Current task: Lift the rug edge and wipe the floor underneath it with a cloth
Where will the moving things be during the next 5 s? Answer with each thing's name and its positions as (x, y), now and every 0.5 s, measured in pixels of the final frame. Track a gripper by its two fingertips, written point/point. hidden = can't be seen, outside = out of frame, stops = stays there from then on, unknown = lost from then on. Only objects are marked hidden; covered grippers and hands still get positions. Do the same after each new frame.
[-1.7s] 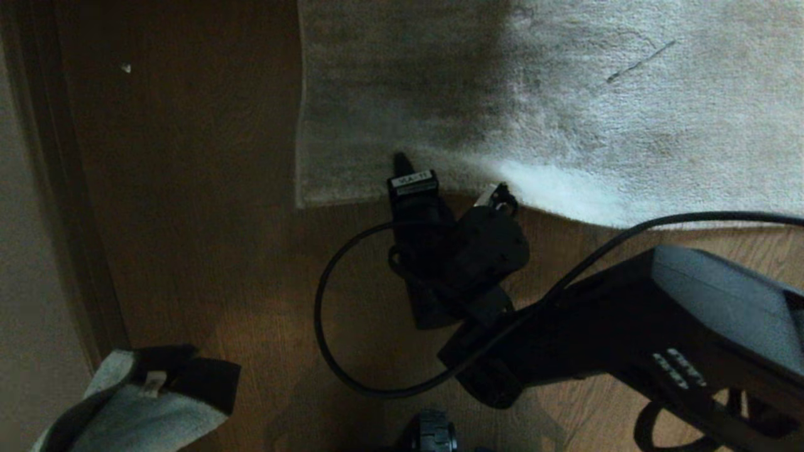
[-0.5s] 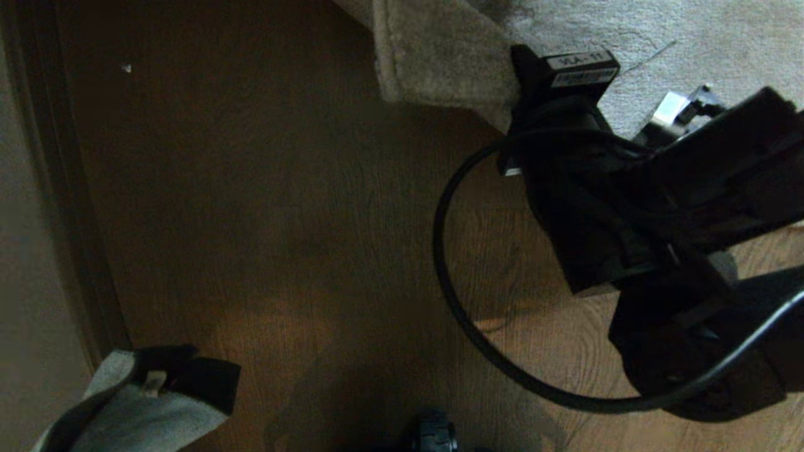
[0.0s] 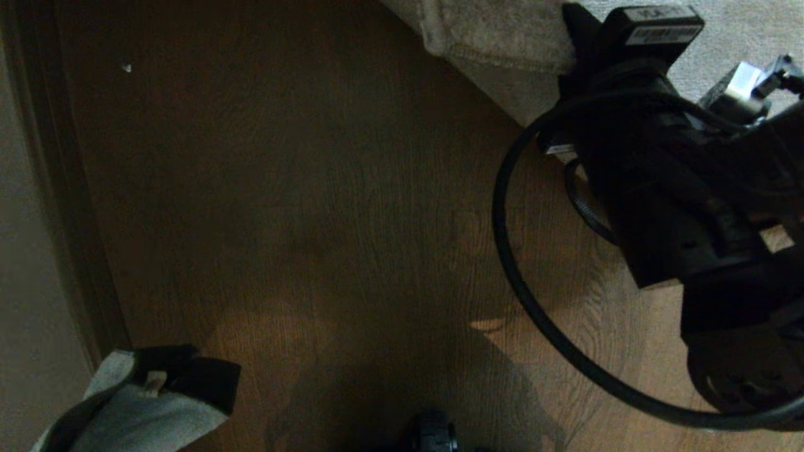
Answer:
grey cleaning cloth: (136, 407) (136, 407) (136, 407) (136, 406) (133, 402) (128, 379) (143, 327) (201, 294) (255, 251) (299, 205) (323, 187)
robot's left gripper: outside outside outside outside outside outside (69, 358)/(73, 359) (154, 332)/(157, 333) (228, 267)/(231, 268) (285, 201)/(288, 201) (332, 167)/(334, 167)
robot's right gripper: (545, 19)/(540, 30) (539, 11)/(534, 22) (532, 10)/(528, 21) (519, 18)/(516, 28) (514, 24)/(511, 34) (512, 27)/(508, 37) (514, 24)/(511, 34) (516, 19)/(513, 29) (518, 20)/(515, 30) (517, 24)/(514, 34) (517, 30)/(515, 39)

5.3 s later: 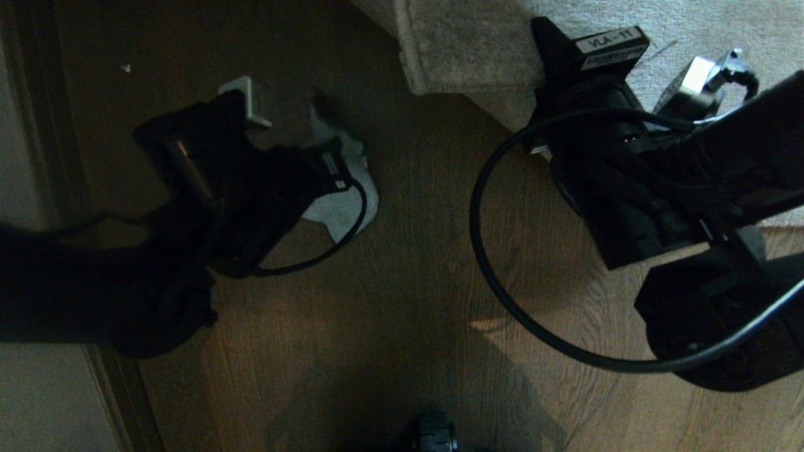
grey cleaning cloth: (335, 177) (336, 162) (320, 145) (292, 112) (281, 100) (307, 120) (327, 131) (338, 136) (321, 126) (282, 106) (268, 148)
robot's left gripper: (337, 144)/(339, 143) (333, 112)/(336, 111) (301, 88)/(304, 87) (240, 59)/(242, 57) (224, 54)/(226, 53) (283, 93)/(286, 92) (327, 120)/(329, 119) (340, 108)/(342, 106) (287, 91)/(289, 90) (214, 73)/(216, 72) (228, 151)/(231, 149)
robot's right gripper: (517, 31)/(514, 40) (516, 33)/(514, 41) (517, 32)/(515, 41) (517, 32)/(514, 41) (516, 34)/(514, 43) (518, 34)/(515, 43) (521, 30)/(518, 40) (526, 24)/(524, 34) (529, 23)/(526, 32) stops

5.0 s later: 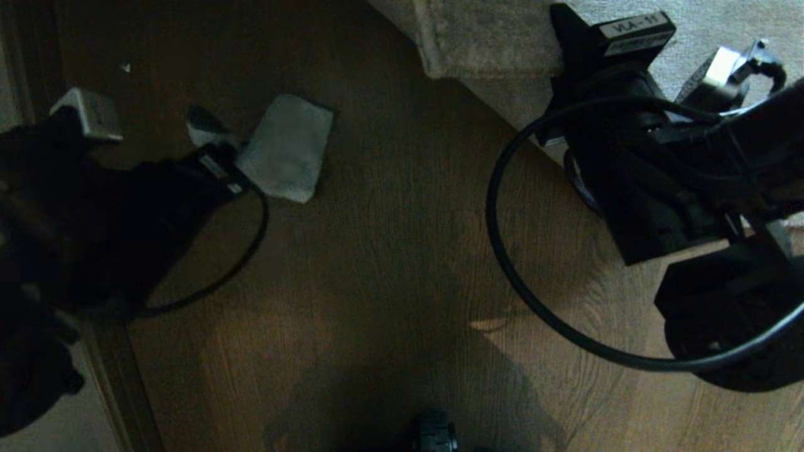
grey cleaning cloth: (268, 148) (312, 163) (340, 157) (345, 156) (345, 156) (345, 156) (337, 152) (325, 146) (292, 135) (260, 147) (249, 190)
robot's left gripper: (228, 151)/(231, 149) (288, 166)/(290, 165) (335, 154)/(337, 153) (349, 153)/(351, 152) (350, 153)/(352, 152) (349, 153)/(351, 152) (338, 143)/(340, 141) (293, 115)/(295, 114) (224, 91)/(226, 89) (186, 148)/(188, 147) (209, 202)/(212, 201)
robot's right gripper: (534, 19)/(531, 28) (534, 18)/(531, 28) (529, 24)/(526, 34) (522, 31)/(520, 40) (521, 32)/(519, 41) (520, 34)/(517, 43) (513, 41)/(511, 49) (511, 44)/(509, 53) stops

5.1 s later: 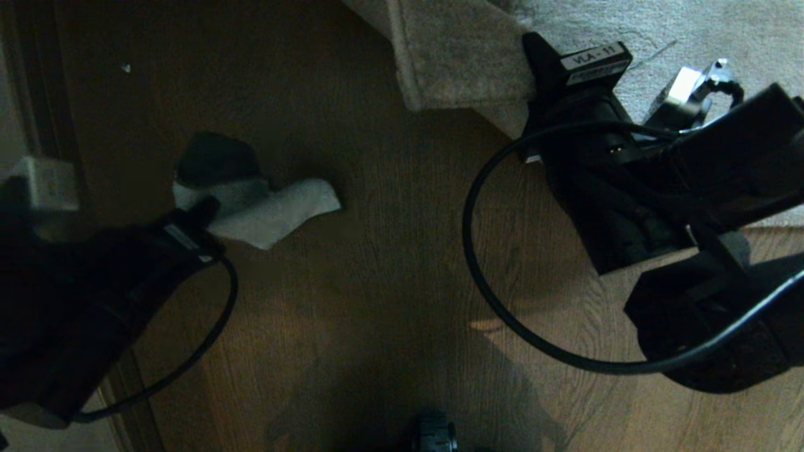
grey cleaning cloth: (247, 196) (273, 192) (299, 189) (323, 186) (323, 186) (325, 186) (322, 176) (309, 149) (280, 120) (246, 114) (249, 143)
robot's left gripper: (214, 205)/(217, 204) (271, 196)/(274, 195) (312, 177)/(315, 176) (321, 177)/(323, 176) (323, 178)/(325, 177) (320, 170)/(322, 168) (305, 142)/(307, 141) (277, 104)/(279, 102) (223, 79)/(225, 77) (159, 68)/(161, 66) (204, 146)/(206, 145)

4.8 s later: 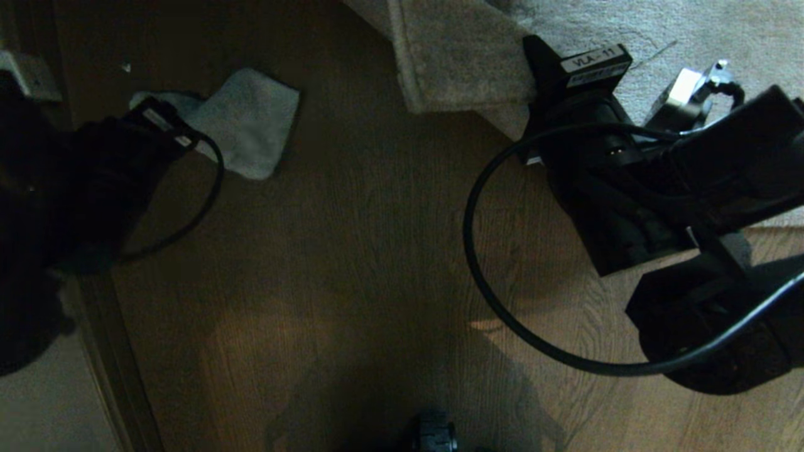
grey cleaning cloth: (230, 123) (278, 173) (303, 184) (322, 185) (336, 183) (325, 163) (308, 145) (277, 131) (285, 145) (296, 160) (314, 167)
robot's left gripper: (171, 113)/(173, 111) (238, 176)/(240, 175) (299, 188)/(301, 186) (333, 182)/(335, 181) (338, 154)/(340, 153) (310, 126)/(312, 124) (255, 119)/(257, 118) (212, 108)/(214, 106) (162, 116)/(164, 114) (228, 157)/(230, 156) (313, 147)/(315, 145)
robot's right gripper: (510, 49)/(508, 57) (510, 50)/(508, 58) (508, 51)/(506, 60) (508, 53)/(506, 61) (508, 53)/(506, 61) (509, 52)/(508, 60) (512, 53)/(511, 61) (522, 48)/(520, 56) (530, 45)/(528, 53) stops

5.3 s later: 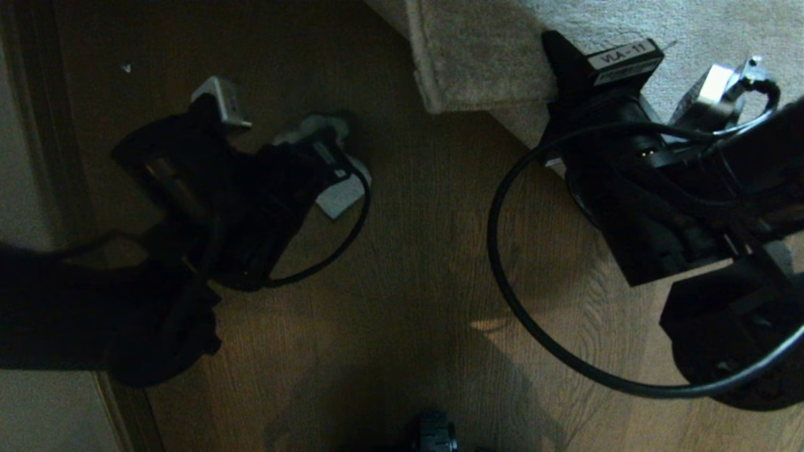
grey cleaning cloth: (323, 161) (320, 151) (275, 152) (226, 153) (167, 177) (119, 249) (106, 312) (109, 383) (116, 414) (121, 420) (123, 421)
robot's left gripper: (330, 133)/(332, 132) (297, 115)/(299, 114) (238, 92)/(240, 90) (172, 106)/(174, 104) (106, 176)/(109, 175) (41, 272)/(45, 270) (31, 346)/(35, 344) (5, 447)/(10, 446) outside stops
robot's right gripper: (528, 48)/(526, 57) (524, 51)/(522, 60) (523, 52)/(521, 60) (526, 47)/(523, 56) (524, 45)/(522, 54) (522, 48)/(520, 57) (520, 50)/(518, 59) (519, 51)/(517, 60) (518, 52)/(515, 61) (513, 59)/(511, 67) (500, 66)/(499, 74)

